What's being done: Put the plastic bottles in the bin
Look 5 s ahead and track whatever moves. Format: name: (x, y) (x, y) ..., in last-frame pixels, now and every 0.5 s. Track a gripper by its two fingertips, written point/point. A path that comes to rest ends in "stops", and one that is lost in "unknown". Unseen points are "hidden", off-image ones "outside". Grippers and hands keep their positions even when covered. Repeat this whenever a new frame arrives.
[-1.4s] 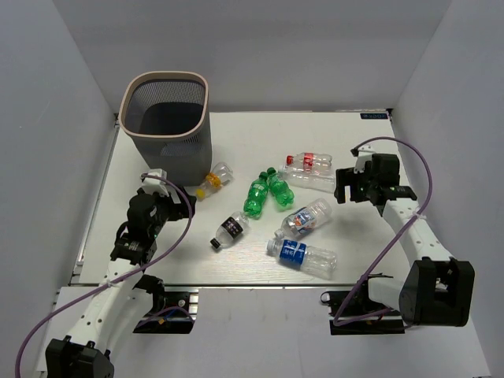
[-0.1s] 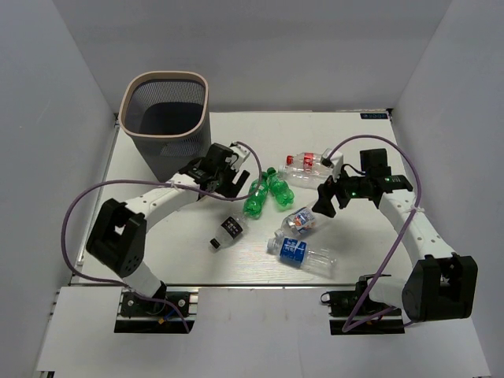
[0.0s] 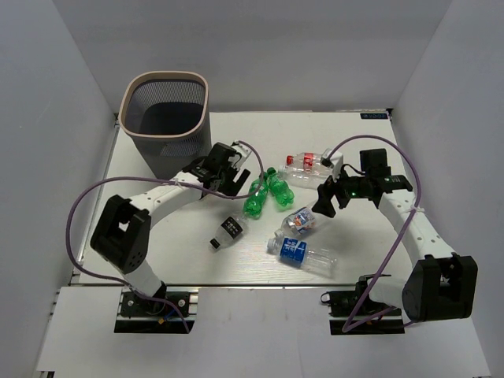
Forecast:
small clear bottle with yellow cap: hidden hidden hidden (232, 157) (216, 103) hidden hidden hidden (186, 135) (188, 136) (189, 139)
green plastic bottle: (280, 189) (280, 189) (280, 189) (280, 189) (280, 189) (280, 189) (280, 189) (280, 189) (279, 188) (271, 156) (245, 100)
robot's left gripper: (212, 175)/(232, 189) (211, 175)/(229, 189) (218, 180)/(228, 189) (248, 144)/(261, 154) (232, 77)/(250, 82) (160, 81)/(180, 78) (180, 92)/(210, 97) (226, 160)/(246, 173) (229, 209)/(249, 222) (226, 222)/(247, 236) (219, 221)/(241, 234)
robot's right gripper: (312, 209)/(324, 192) (312, 211)/(324, 194) (311, 212)/(322, 196) (314, 207)/(314, 207) (313, 205)/(313, 204) (304, 211)/(312, 198) (290, 192)/(301, 178) (279, 195)/(294, 185) (277, 203)/(290, 195) (277, 191)/(287, 181) (248, 122)/(256, 105)

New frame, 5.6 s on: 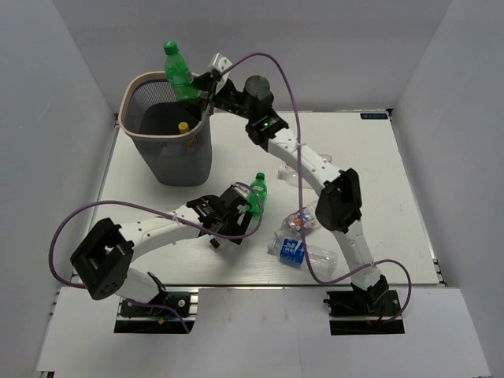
green plastic bottle: (180, 76) (178, 148) (178, 149) (178, 149) (178, 149) (178, 149) hidden (175, 149) stops
clear bottle with blue and orange label: (305, 219) (305, 219) (305, 219) (305, 219) (305, 219) (305, 219) (304, 218) (289, 187) (246, 128) (197, 119) (167, 126)
robot's left gripper: (215, 225)/(238, 236) (216, 225)/(239, 236) (223, 226)/(239, 235) (245, 180)/(259, 187) (202, 97)/(219, 96) (148, 94)/(177, 86) (201, 114)/(229, 122) (222, 191)/(244, 197) (221, 221)/(242, 224) (224, 226)/(245, 230) (227, 216)/(249, 220)
robot's right gripper: (177, 100)/(186, 83) (173, 108)/(185, 85) (275, 70)/(275, 70) (305, 179)/(316, 165) (311, 213)/(315, 192) (312, 218)/(311, 193) (313, 226)/(302, 204) (302, 197)/(295, 183) (239, 129)/(240, 109) (176, 102)/(181, 81) (163, 116)/(172, 87)

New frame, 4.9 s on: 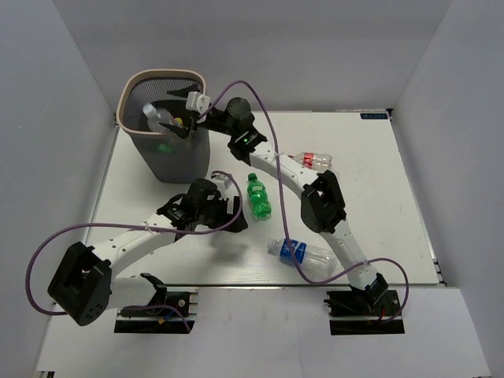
green plastic bottle: (259, 198) (259, 198) (258, 195) hidden (194, 65) (155, 67) (180, 135) stops
clear bottle with blue and orange label: (165, 123) (170, 133) (172, 139) (172, 139) hidden hidden hidden hidden (169, 139) stops
large clear bottle with blue label: (303, 255) (303, 255) (303, 255) (303, 255) (303, 255) (303, 255) (304, 256) (307, 257) (290, 211) (253, 133) (209, 85)
robot's left gripper: (226, 221)/(247, 225) (240, 197)/(262, 201) (244, 201)/(267, 202) (250, 196)/(268, 199) (215, 97)/(238, 94) (155, 91)/(176, 82) (168, 97)/(197, 93) (216, 160)/(237, 167) (222, 215)/(240, 219) (217, 225)/(236, 228) (217, 231)/(236, 234)
robot's right gripper: (160, 121)/(168, 92) (219, 57)/(219, 57) (296, 135)/(312, 122) (300, 210)/(303, 191) (296, 241)/(298, 222) (293, 242)/(301, 224) (291, 253)/(299, 235) (296, 263)/(301, 247) (279, 229)/(283, 213) (245, 141)/(254, 121) (190, 86)/(201, 62)

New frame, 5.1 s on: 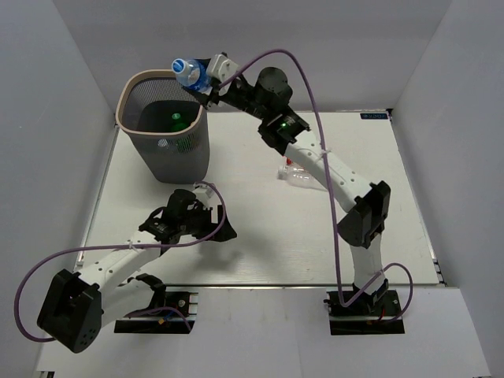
large clear bottle with blue label: (201, 80) (178, 97) (185, 120) (183, 120) (183, 120) (183, 120) (183, 120) (183, 120) (183, 120) hidden (183, 120)
clear unlabelled bottle with white cap: (310, 178) (310, 178) (310, 178) (310, 178) (310, 178) (310, 178) (309, 180) (305, 173) (295, 146) (251, 88) (191, 92)
robot's left gripper: (217, 232)/(236, 234) (219, 232)/(238, 234) (235, 210)/(253, 213) (261, 189)/(280, 178) (274, 189)/(287, 170) (276, 183)/(285, 164) (281, 176)/(285, 168) (282, 176)/(287, 169) (269, 142)/(278, 137) (219, 72)/(230, 66) (144, 65)/(155, 56)
robot's right gripper: (183, 85)/(194, 61) (159, 103)/(169, 77) (165, 95)/(176, 70) (296, 80)/(309, 71) (318, 156)/(328, 150) (324, 163)/(334, 157) (325, 170)/(335, 164) (322, 176)/(341, 165) (327, 170)/(347, 161) stops

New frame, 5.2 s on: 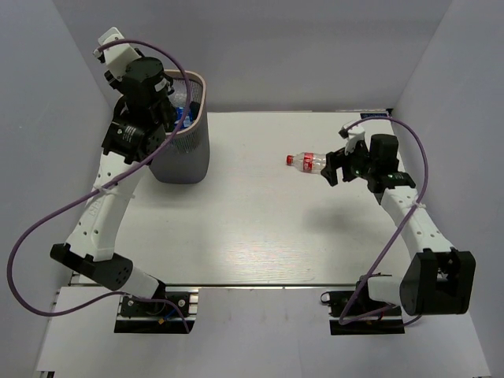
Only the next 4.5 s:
clear unlabelled bottle with white cap: (172, 94) hidden hidden (163, 123) (162, 123) (161, 123) (159, 122) stops
clear bottle with red label and cap: (310, 162) (310, 162) (310, 162) (310, 165) (263, 145) (205, 119) (166, 108) (165, 125) (161, 124) (161, 124)
robot's left gripper: (132, 78)/(144, 69) (139, 90)/(172, 79) (212, 130)/(237, 138) (213, 158)/(236, 163) (209, 200)/(230, 202) (210, 221)/(230, 222) (208, 224)/(228, 226) (207, 224)/(227, 226) (214, 211)/(234, 213) (222, 196)/(242, 201)
robot's right gripper: (322, 172)/(342, 161) (312, 164)/(321, 142) (310, 168)/(314, 148) (314, 175)/(316, 162) (285, 138)/(287, 121) (191, 86)/(196, 62) (156, 114)/(166, 87) (166, 109)/(178, 81) (262, 110)/(285, 85) (295, 185)/(317, 168)

